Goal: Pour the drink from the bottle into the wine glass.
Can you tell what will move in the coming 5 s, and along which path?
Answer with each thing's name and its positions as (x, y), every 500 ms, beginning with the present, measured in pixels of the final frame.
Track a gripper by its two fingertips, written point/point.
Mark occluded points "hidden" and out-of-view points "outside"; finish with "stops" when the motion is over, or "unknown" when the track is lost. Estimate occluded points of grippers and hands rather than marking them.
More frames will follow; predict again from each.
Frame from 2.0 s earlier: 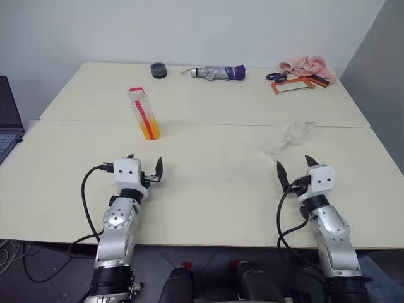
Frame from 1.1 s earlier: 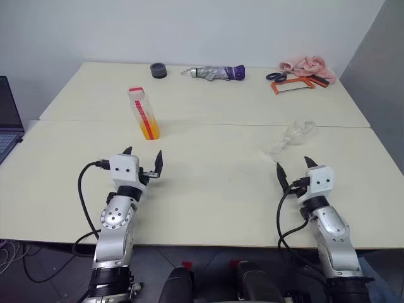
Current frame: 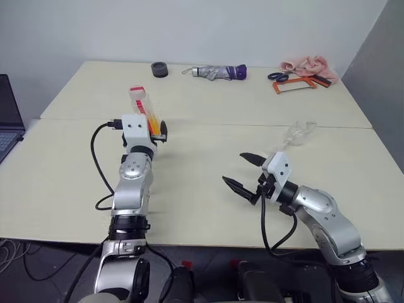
clear bottle of orange drink: (145, 115) (145, 115) (145, 115) (145, 115) (149, 116) (165, 122) (182, 128) (206, 147) (224, 170) (228, 167) (228, 168)
bottle cap with red stripe: (137, 93) (137, 93) (137, 93) (137, 93) hidden hidden hidden (206, 126) (228, 151) (233, 151) (234, 152)
left gripper: (131, 120)/(163, 121) (127, 114)/(160, 114) (124, 110)/(157, 110) (125, 104)/(158, 104) (131, 102)/(163, 102) (152, 107)/(178, 110) (173, 113)/(193, 117) (206, 131)/(218, 142) (232, 153)/(237, 173) (235, 151)/(241, 171) (236, 152)/(242, 173)
right gripper: (222, 176)/(239, 154) (213, 172)/(229, 148) (206, 167)/(223, 144) (205, 165)/(222, 141) (206, 165)/(223, 141) (215, 164)/(233, 141) (224, 164)/(243, 140) (232, 162)/(252, 137) (221, 157)/(242, 130) (213, 157)/(231, 133) (217, 154)/(226, 137)

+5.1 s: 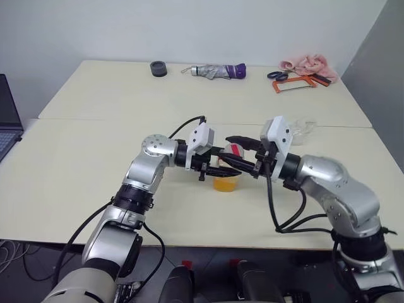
clear bottle of orange drink: (229, 169) (230, 167) (231, 162) (232, 159) (234, 161) (235, 163) (234, 151) (236, 153) (237, 154) (236, 157) (235, 158)
bottle cap with red stripe: (234, 152) (236, 152) (236, 145) (237, 142) (238, 144) (240, 145) (239, 133) (241, 135) (243, 136) (241, 140) (239, 140)
left gripper: (237, 153)/(242, 173) (239, 152)/(244, 172) (239, 147)/(244, 166) (239, 144)/(244, 163) (241, 147)/(245, 165) (243, 149)/(247, 168) (242, 137)/(245, 156) (244, 139)/(247, 157) (244, 140)/(248, 158) (243, 143)/(247, 162) (242, 144)/(245, 163)
right gripper: (218, 154)/(225, 138) (219, 156)/(230, 138) (217, 146)/(237, 130) (220, 139)/(239, 128) (224, 144)/(236, 132) (229, 154)/(237, 135) (222, 139)/(250, 121) (225, 134)/(247, 123) (227, 132)/(243, 125) (228, 149)/(239, 130) (225, 155)/(239, 129)

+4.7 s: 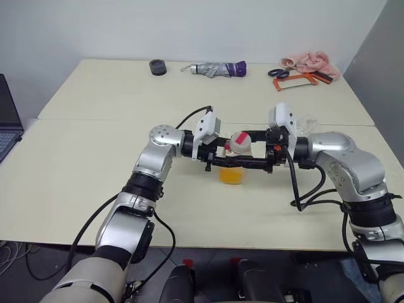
right gripper: (229, 158)/(237, 133) (222, 152)/(241, 126) (224, 146)/(246, 123) (227, 141)/(251, 120) (228, 144)/(251, 122) (226, 146)/(249, 122) (225, 148)/(247, 122) (224, 145)/(246, 120) (224, 144)/(246, 120) (223, 143)/(246, 120) (224, 142)/(243, 122)

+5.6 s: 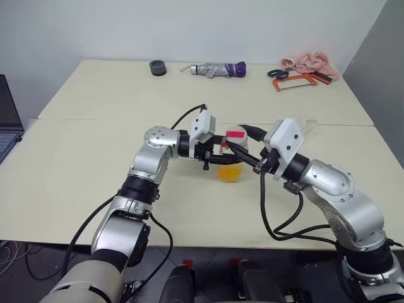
clear bottle of orange drink: (233, 156) (231, 159) (226, 157) (195, 132) (169, 125) (147, 122) (129, 121) (127, 121) (126, 121) (124, 122) (122, 122)
bottle cap with red stripe: (236, 135) (269, 149) (295, 184) (295, 195) hidden hidden hidden hidden hidden (295, 198) (294, 196)
left gripper: (239, 141)/(244, 160) (237, 144)/(244, 162) (232, 141)/(239, 159) (194, 116)/(207, 128) (165, 114)/(183, 122) (140, 118)/(161, 123) (119, 123)/(145, 125) (147, 137)/(168, 147) (176, 151)/(191, 168) (198, 161)/(210, 185) (201, 162)/(212, 186)
right gripper: (225, 141)/(239, 125) (258, 153)/(274, 142) (285, 183)/(302, 176) (272, 176)/(292, 159) (243, 171)/(263, 150) (213, 168)/(231, 147) (189, 169)/(206, 146) (225, 158)/(240, 149) (261, 148)/(273, 152) (287, 141)/(297, 157) (281, 134)/(288, 149)

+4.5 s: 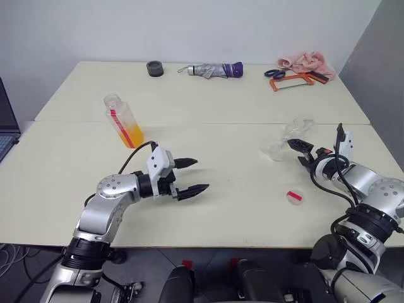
clear wine glass: (289, 138) (287, 137) (285, 136) (281, 126) (267, 111) (242, 121) (244, 131) (226, 134) (213, 133) stops
left gripper: (198, 161)/(210, 185) (201, 162)/(212, 186) (203, 161)/(213, 185) (199, 158)/(209, 182) (183, 150)/(197, 169) (177, 155)/(191, 173) (172, 147)/(188, 165) (163, 139)/(183, 158) (157, 138)/(177, 159) (156, 132)/(177, 155) (158, 130)/(179, 151)
right gripper: (287, 141)/(297, 157) (281, 134)/(288, 149) (272, 128)/(280, 143) (266, 131)/(270, 135) (251, 125)/(256, 125) (234, 134)/(239, 133) (233, 144)/(238, 144) (215, 146)/(222, 146) (204, 145)/(211, 145) (199, 155)/(216, 144) (207, 163)/(224, 148)

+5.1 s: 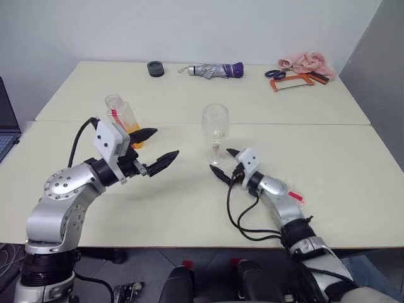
clear bottle of orange drink: (125, 122) (126, 121) (127, 121) (128, 121) (128, 121) (128, 121) (128, 120) (167, 98) (193, 79) (193, 80) (194, 74)
left gripper: (158, 129)/(179, 151) (137, 132)/(162, 147) (117, 135)/(144, 144) (105, 130)/(134, 135) (112, 124)/(140, 129) (112, 112)/(140, 117) (115, 111)/(135, 113) (158, 90)/(177, 96) (189, 66)/(201, 86) (203, 70)/(199, 95) (206, 66)/(199, 90)
right gripper: (210, 165)/(226, 150) (211, 177)/(226, 156) (212, 189)/(226, 163) (212, 191)/(225, 162) (210, 188)/(223, 158) (206, 187)/(220, 157) (203, 181)/(218, 150) (219, 153)/(241, 128) (222, 143)/(247, 122) (218, 144)/(242, 124) (219, 146)/(243, 128)

